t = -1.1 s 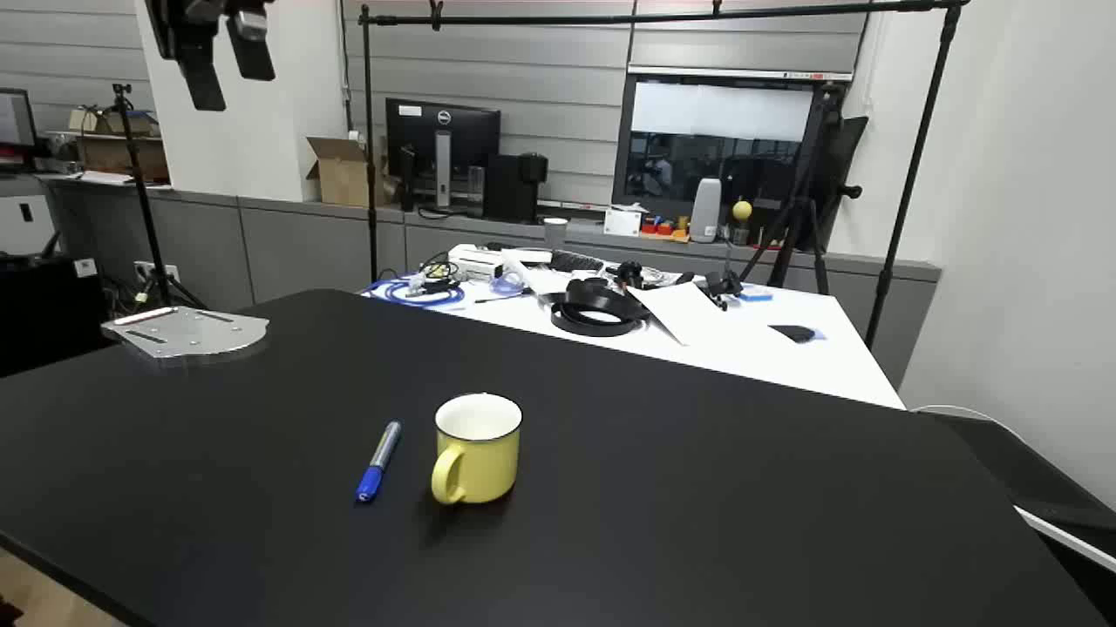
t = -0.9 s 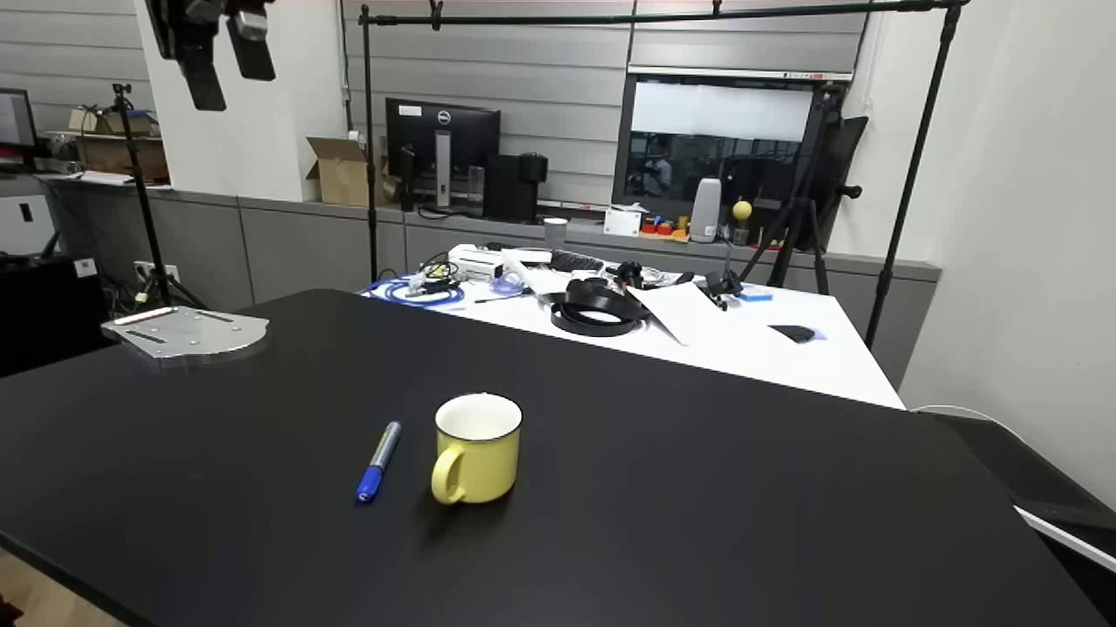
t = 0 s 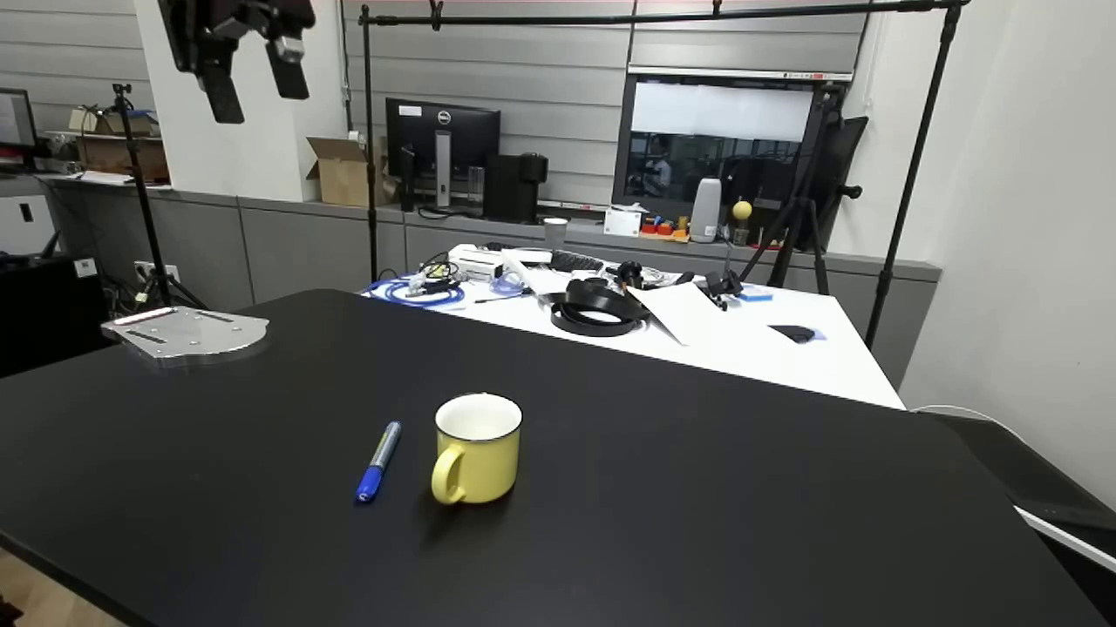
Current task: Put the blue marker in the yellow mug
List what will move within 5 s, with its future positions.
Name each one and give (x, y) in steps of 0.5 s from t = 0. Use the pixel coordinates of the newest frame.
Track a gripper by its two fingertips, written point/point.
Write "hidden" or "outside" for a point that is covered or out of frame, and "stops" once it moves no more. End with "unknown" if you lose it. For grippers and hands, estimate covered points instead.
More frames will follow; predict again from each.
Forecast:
gripper: (292, 94)/(232, 116) (382, 188)/(297, 191) (394, 218)/(306, 223) (401, 284)/(317, 291) (406, 347)/(328, 348) (419, 348)/(343, 352) (424, 394)/(349, 398) (397, 428)/(320, 431) (391, 450)/(315, 448) (393, 459)/(346, 455) (394, 468)/(378, 466)

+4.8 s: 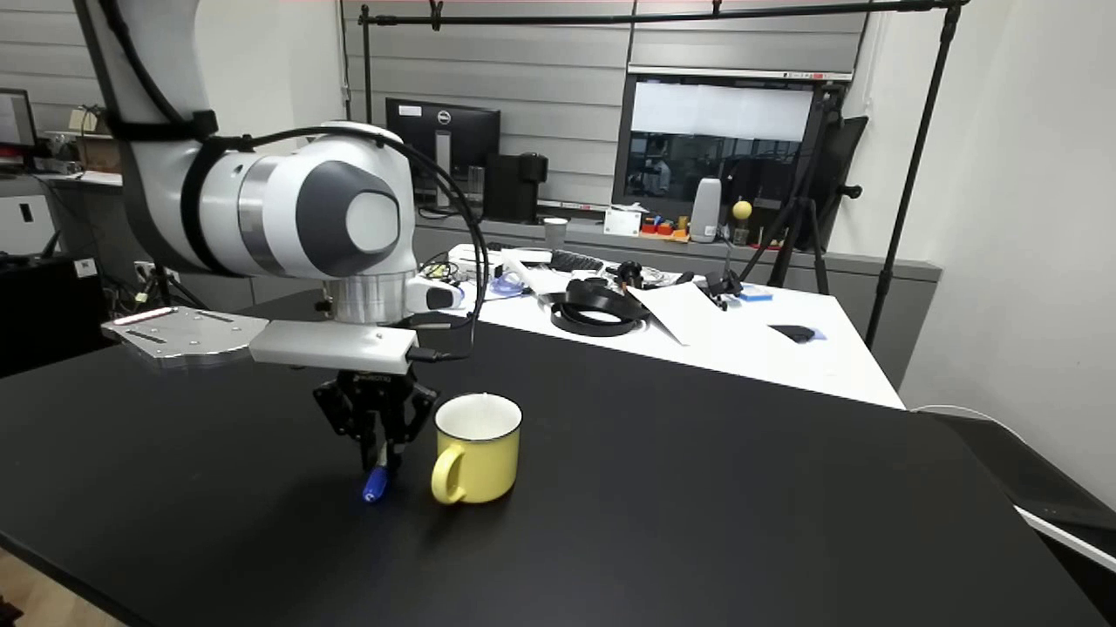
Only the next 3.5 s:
blue marker: (382, 463) (362, 423) (341, 383) (361, 353) (408, 328) (439, 345) (463, 383) (474, 402)
gripper: (394, 467)/(370, 465) (393, 452)/(377, 451) (359, 381)/(342, 380) (364, 328)/(342, 326) (431, 307)/(407, 305) (451, 349)/(429, 347) (475, 383)/(454, 380) (486, 403)/(466, 400)

